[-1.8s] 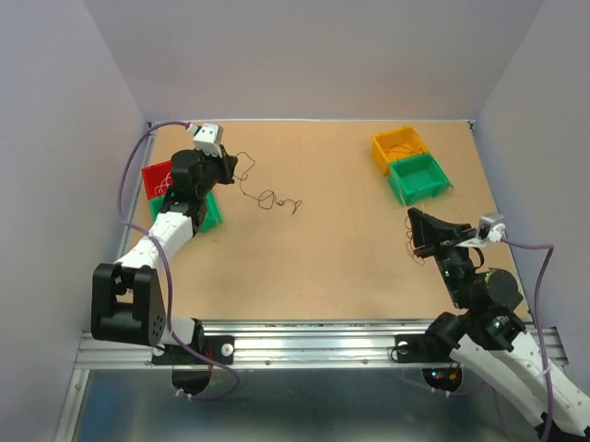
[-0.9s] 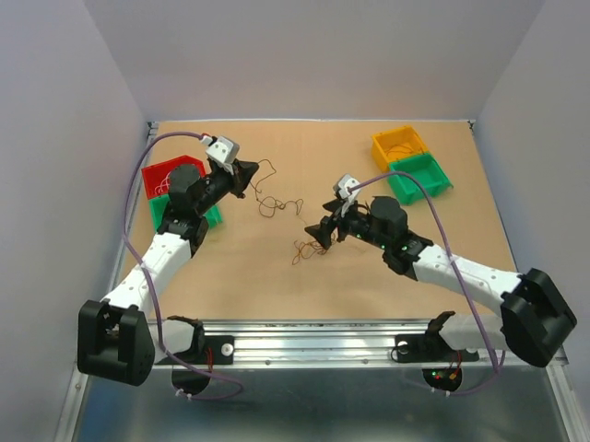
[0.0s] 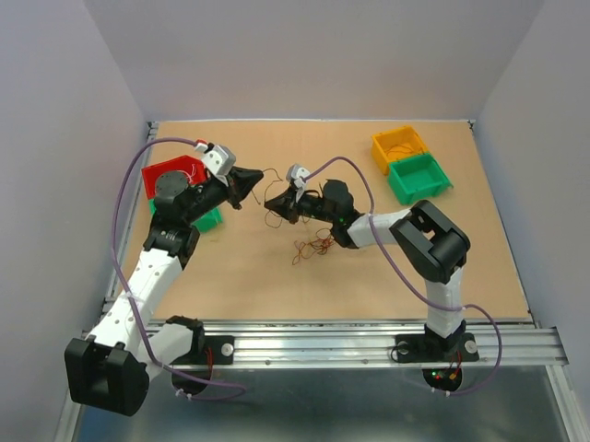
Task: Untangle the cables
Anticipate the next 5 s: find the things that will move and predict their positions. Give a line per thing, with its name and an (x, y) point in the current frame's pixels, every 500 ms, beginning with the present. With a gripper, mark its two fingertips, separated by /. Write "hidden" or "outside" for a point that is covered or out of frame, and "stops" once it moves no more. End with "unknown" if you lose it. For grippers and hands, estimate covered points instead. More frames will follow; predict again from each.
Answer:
black cable: (274, 201) (272, 201) (292, 185) (302, 172) (343, 155) (404, 135) (429, 141) (423, 162) (413, 175) stops
robot's left gripper: (262, 173)/(262, 173) (244, 163)/(244, 163) (270, 178)/(270, 178) (295, 185)/(295, 185) (265, 172)/(281, 187) (262, 170)/(278, 184) (263, 170)/(279, 185) (264, 170)/(279, 185) (264, 171)/(280, 186) (267, 171)/(282, 188) (268, 173)/(284, 189)
robot's right gripper: (263, 206)/(263, 206) (271, 198)/(271, 198) (291, 154)/(291, 154) (301, 120)/(301, 120) (349, 89)/(349, 89) (428, 85)/(428, 85) (449, 112)/(449, 112) (436, 125)/(436, 125) (423, 154)/(423, 154) (428, 166)/(428, 166) (422, 153)/(422, 153)

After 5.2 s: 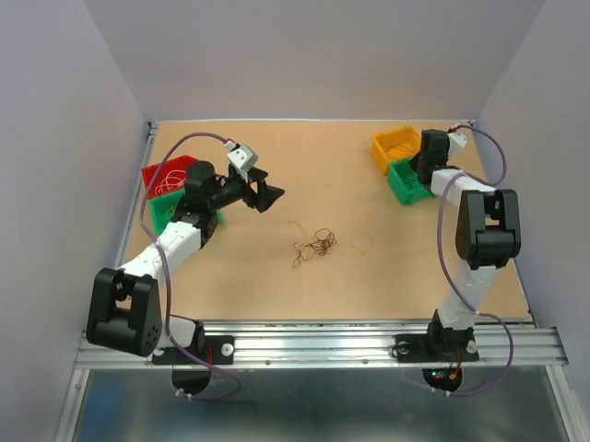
yellow bin: (399, 150) (397, 149) (397, 149) (397, 149) (397, 149) (397, 149) (397, 149) (396, 147) (393, 150) (391, 157) (390, 160)
robot's right gripper: (421, 162)/(421, 162) (418, 171)/(418, 171) (420, 162)/(425, 167) (424, 143)/(437, 156) (418, 152)/(427, 159) (420, 146)/(420, 146) (405, 143)/(405, 143) (399, 142)/(399, 142) (399, 136)/(399, 136) (401, 152)/(401, 152) (404, 153)/(404, 153)

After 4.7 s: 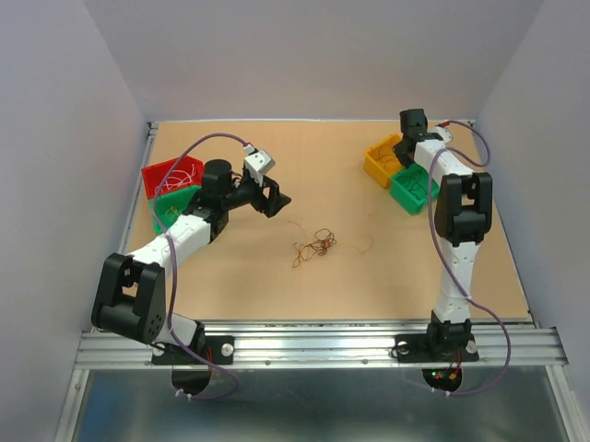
dark brown cable: (320, 242) (320, 242) (320, 242) (320, 242) (320, 242) (322, 248) (321, 227) (318, 222) (315, 223) (313, 224) (315, 231)
red-orange cable: (313, 249) (313, 249) (313, 249) (313, 249) (313, 249) (312, 254) (315, 229) (312, 226) (307, 230) stops
thin yellow cable: (332, 239) (332, 239) (332, 239) (332, 239) (333, 241) (334, 250) (325, 240) stops
robot's left gripper: (276, 183)/(291, 199) (276, 184)/(291, 199) (276, 184)/(292, 200) (300, 199)/(313, 222) (303, 223)/(314, 245) (310, 248)/(310, 248) (303, 211)/(303, 211) (305, 216)/(305, 216) (308, 219)/(308, 219) stops
robot's right gripper: (403, 158)/(403, 158) (397, 154)/(398, 155) (393, 146)/(400, 156) (374, 180)/(392, 188) (371, 199)/(391, 202) (373, 201)/(393, 203) (345, 226)/(359, 215) (322, 246)/(330, 227) (321, 229)/(330, 218) (319, 221)/(329, 212) (323, 214)/(334, 204)

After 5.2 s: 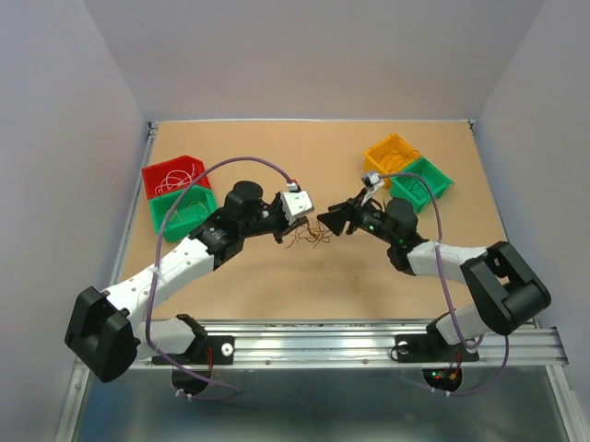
dark brown cable: (315, 232) (314, 231) (321, 219) (345, 203) (398, 222) (415, 194) (414, 166) (414, 173) (415, 180) stops
red-orange cable: (305, 234) (304, 233) (310, 219) (313, 197) (261, 191) (253, 198) (265, 206) (272, 207) (279, 208) (287, 210) (281, 208)
thin yellow cable: (319, 242) (316, 242) (308, 226) (292, 200) (256, 189) (251, 191) (260, 197) (265, 196) (270, 195) stops
robot's left gripper: (308, 220)/(308, 220) (307, 219)/(307, 219) (305, 217)/(305, 217) (262, 181)/(262, 181) (237, 166)/(237, 166) (253, 176)/(253, 176) (263, 180)/(263, 180) stops
robot's right gripper: (317, 215)/(326, 209) (316, 217)/(323, 212) (321, 222)/(321, 222) (387, 197)/(387, 197) (443, 212)/(443, 212) (429, 184)/(429, 184) (448, 137)/(448, 137) (424, 166)/(424, 166) (419, 175)/(419, 175) (420, 184)/(420, 184) (418, 173)/(426, 179)

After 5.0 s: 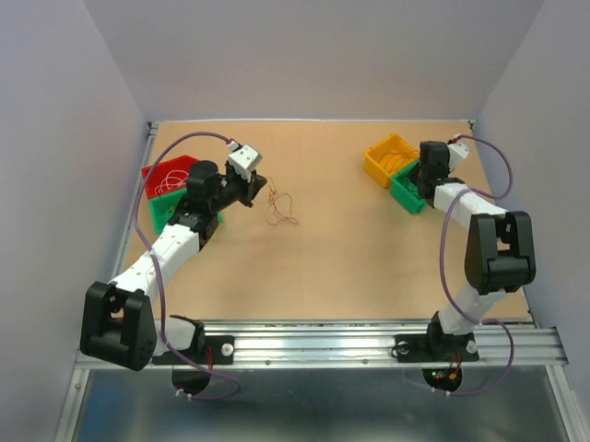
red-orange cable: (281, 208) (296, 219) (298, 224) (298, 224) (299, 225) (298, 225) (297, 224) (330, 201) (366, 192) (385, 179) (386, 151)
thin yellow cable: (272, 195) (285, 204) (287, 208) (287, 209) (288, 210) (287, 210) (287, 210) (286, 186) (245, 170) (221, 175) (243, 186)
robot's left gripper: (267, 180)/(267, 180) (278, 188)/(278, 188) (281, 191)/(281, 191) (282, 192)/(282, 192) (282, 192)/(282, 192) (282, 192)/(282, 192) (282, 192)/(282, 192) (248, 174)/(248, 174) (202, 155)/(202, 155) (206, 157)/(206, 157) (220, 161)/(220, 161)
robot's right gripper: (418, 173)/(426, 179) (380, 181)/(394, 184) (312, 225)/(319, 217) (302, 219)/(308, 212) (303, 214)/(303, 213) (303, 214)/(303, 214) (301, 214)/(301, 214) (314, 197)/(314, 197) (383, 189)/(383, 189) (398, 181)/(398, 181) (393, 146)/(393, 146)

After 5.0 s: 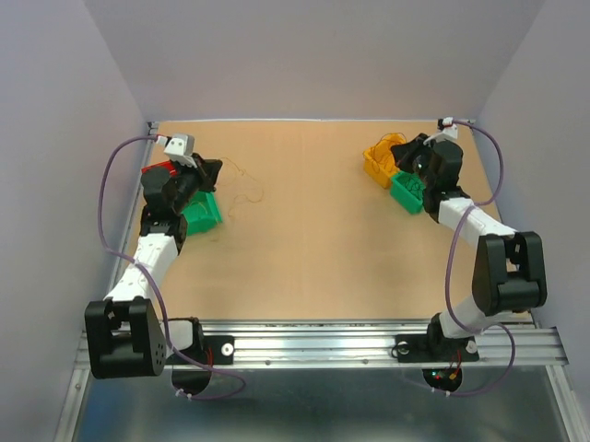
thin yellow cable: (243, 186) (245, 189) (247, 192) (247, 192) (251, 194) (264, 200) (263, 201) (262, 197) (273, 197) (287, 199) (291, 203)
robot's left gripper: (220, 161)/(220, 161) (228, 162)/(228, 162) (229, 162)/(229, 162) (230, 162)/(230, 162) (238, 164)/(238, 164) (255, 176)/(255, 176) (256, 179)/(256, 179) (254, 176)/(254, 176) (274, 190)/(275, 190) (282, 189)/(291, 200) (290, 196)/(298, 210)
robot's right gripper: (393, 146)/(393, 146) (403, 147)/(403, 147) (408, 146)/(408, 146) (404, 148)/(408, 150) (392, 141)/(405, 145) (314, 199)/(324, 189) (280, 209)/(289, 197) (278, 195)/(278, 195) (289, 203)/(289, 203) (295, 199)/(295, 199) (297, 197)/(297, 197)

